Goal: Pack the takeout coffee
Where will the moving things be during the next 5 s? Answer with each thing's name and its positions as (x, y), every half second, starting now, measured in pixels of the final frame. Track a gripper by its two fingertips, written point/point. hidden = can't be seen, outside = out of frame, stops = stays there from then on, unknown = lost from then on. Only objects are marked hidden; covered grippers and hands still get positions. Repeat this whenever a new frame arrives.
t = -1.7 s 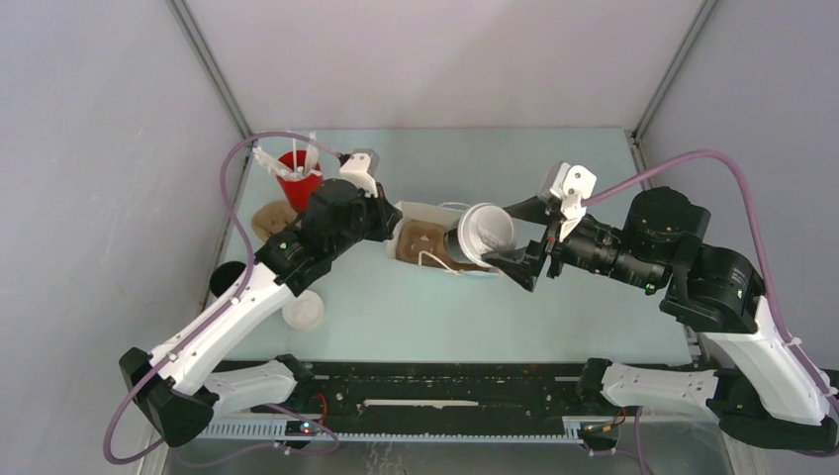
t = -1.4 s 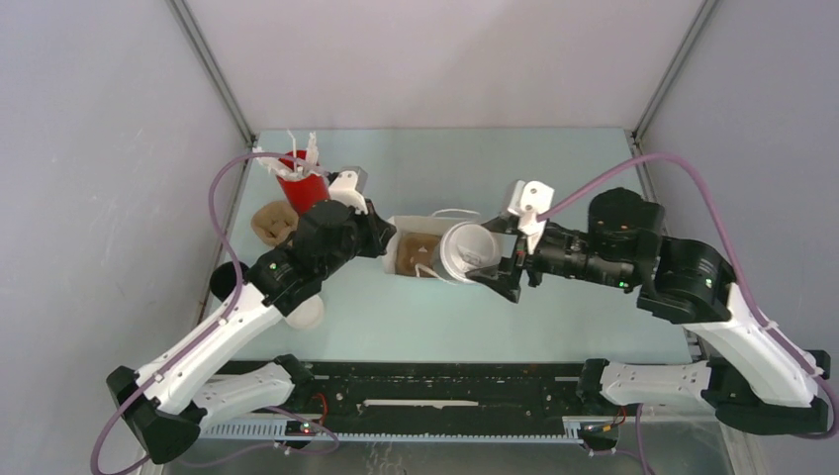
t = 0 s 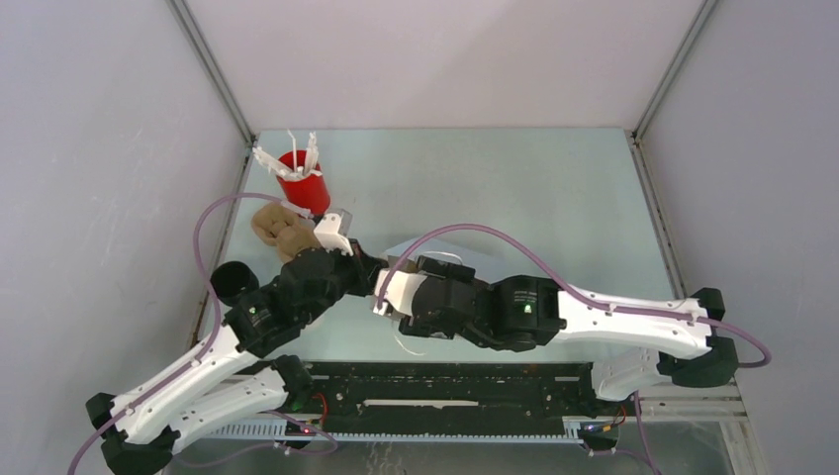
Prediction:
light blue paper bag: (443, 282) (440, 285) (439, 284) (440, 281) (443, 278) (445, 276) (447, 273) (447, 271) stops
robot's right gripper: (429, 310)/(440, 272) (419, 314)/(424, 278) (434, 314)/(438, 279) (442, 305)/(444, 271) (434, 294)/(437, 261) (444, 288)/(447, 256) (461, 285)/(463, 253) (465, 281)/(468, 249) (467, 280)/(472, 248) (469, 273)/(475, 242) (468, 263)/(477, 233)

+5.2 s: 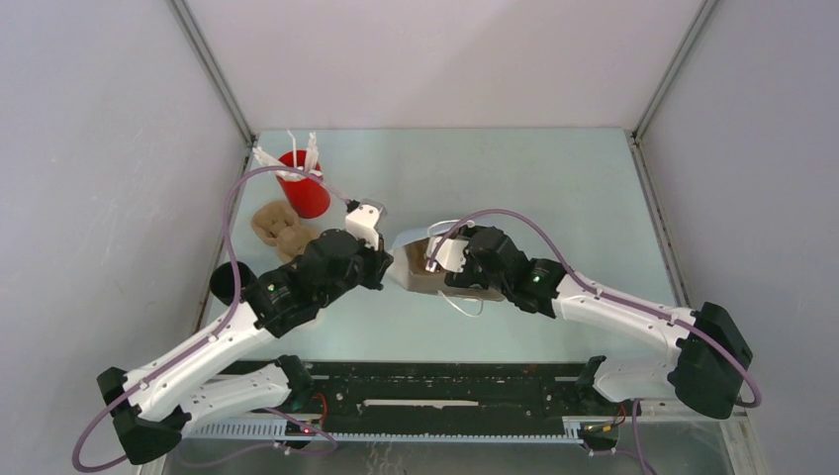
brown pulp cup carrier: (444, 260) (444, 260) (445, 260) (446, 260) (447, 260) (447, 262) (445, 268) (442, 282) (439, 289) hidden hidden
robot's right gripper: (469, 264)/(478, 234) (469, 264)/(480, 233) (473, 265)/(483, 234) (477, 270)/(488, 240) (473, 268)/(487, 239) (475, 271)/(492, 236) (468, 276)/(487, 240) (463, 294)/(480, 258) (456, 287)/(474, 252) (453, 288)/(471, 254) (451, 283)/(462, 262)

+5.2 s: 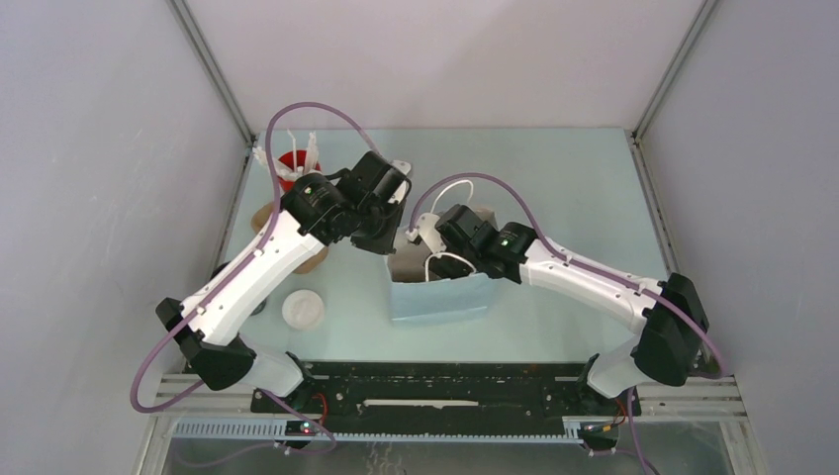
white wrapped straw: (295, 161) (295, 161) (295, 161) (295, 161) (295, 161) (295, 161) (295, 161) (295, 161) (292, 159) (285, 151) (278, 144)
robot's left gripper: (390, 248)/(390, 248) (389, 245)/(389, 245) (388, 244)/(388, 244) (386, 243)/(386, 243) (385, 239)/(385, 239) (383, 236)/(383, 236) (357, 197)/(394, 197) (262, 173)/(297, 153) (281, 126)/(301, 119) (289, 136)/(296, 133) (274, 108)/(274, 108)
robot's right gripper: (452, 280)/(461, 262) (455, 286)/(463, 269) (450, 283)/(458, 266) (448, 283)/(456, 266) (440, 286)/(453, 260) (443, 264)/(462, 236) (443, 211)/(472, 183) (522, 191)/(562, 167) (524, 198)/(565, 177) (525, 190)/(564, 170) (524, 188)/(562, 168)

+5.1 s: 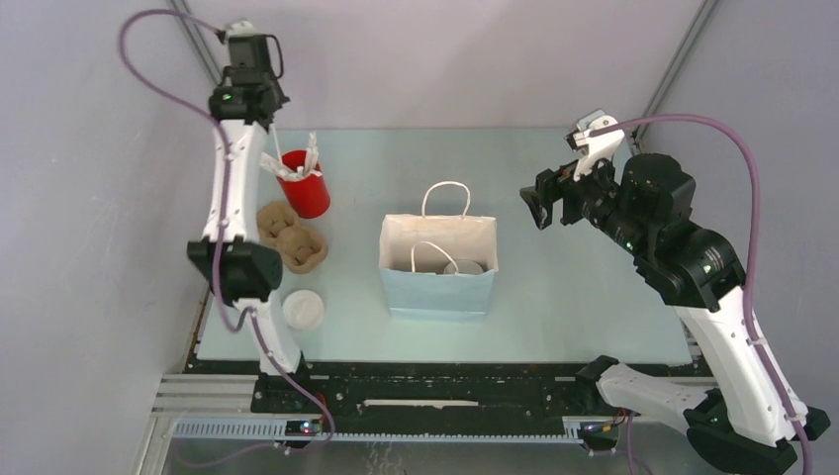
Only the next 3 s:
white wrapped straw: (277, 143) (335, 141) (388, 175) (407, 208) (429, 244) hidden hidden
robot's left gripper: (264, 96)/(264, 96) (284, 95)/(284, 95) (385, 144)/(385, 144) (351, 154)/(351, 154) (421, 206)/(421, 206) (428, 237)/(441, 241) (351, 166)/(391, 172)
robot's right gripper: (524, 189)/(562, 168) (534, 200)/(572, 179) (570, 214)/(609, 197) (573, 215)/(613, 200) (570, 216)/(610, 202) (581, 225)/(620, 212) (577, 228)/(621, 215)

